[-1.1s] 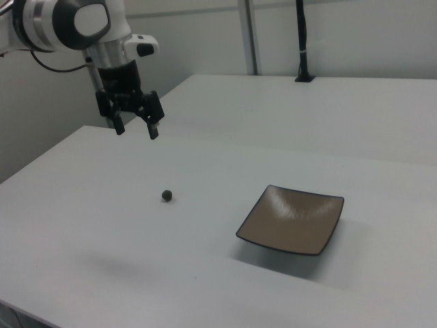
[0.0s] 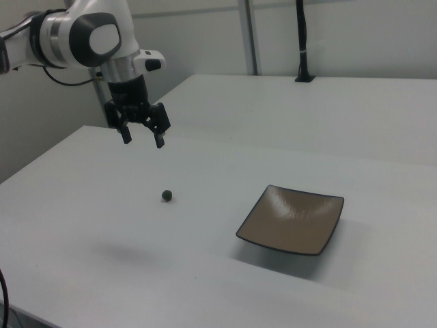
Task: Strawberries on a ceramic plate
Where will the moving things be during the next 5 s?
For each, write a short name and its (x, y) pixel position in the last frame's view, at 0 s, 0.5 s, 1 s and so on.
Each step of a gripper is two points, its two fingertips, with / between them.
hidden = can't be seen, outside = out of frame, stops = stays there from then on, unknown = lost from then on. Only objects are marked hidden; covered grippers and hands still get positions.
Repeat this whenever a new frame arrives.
small red and green strawberry: (167, 195) (167, 195) (167, 195) (167, 195) (167, 195) (167, 195) (167, 192) (167, 182) (167, 173) (167, 149) (204, 159)
gripper: (160, 147)/(130, 143) (168, 145)/(139, 141) (170, 157)/(142, 152) (171, 171)/(144, 167) (179, 185)/(153, 181) (181, 192)/(156, 189) (179, 197)/(160, 194) (174, 195)/(165, 194) (171, 177)/(162, 176) (172, 152)/(162, 151) (196, 149)/(183, 148)

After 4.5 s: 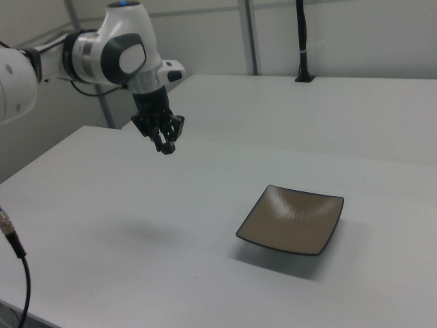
small red and green strawberry: (167, 148) (205, 160) (244, 171) (277, 183) (284, 201) (291, 217) (290, 219) stops
gripper: (172, 151)/(162, 150) (198, 150)/(185, 149) (247, 170)/(233, 170) (289, 187)/(275, 187) (300, 205)/(288, 206) (299, 219)/(285, 220) (304, 203)/(270, 205) (275, 168)/(238, 166) (216, 139)/(180, 134) (156, 128)/(124, 123) (141, 130)/(110, 126)

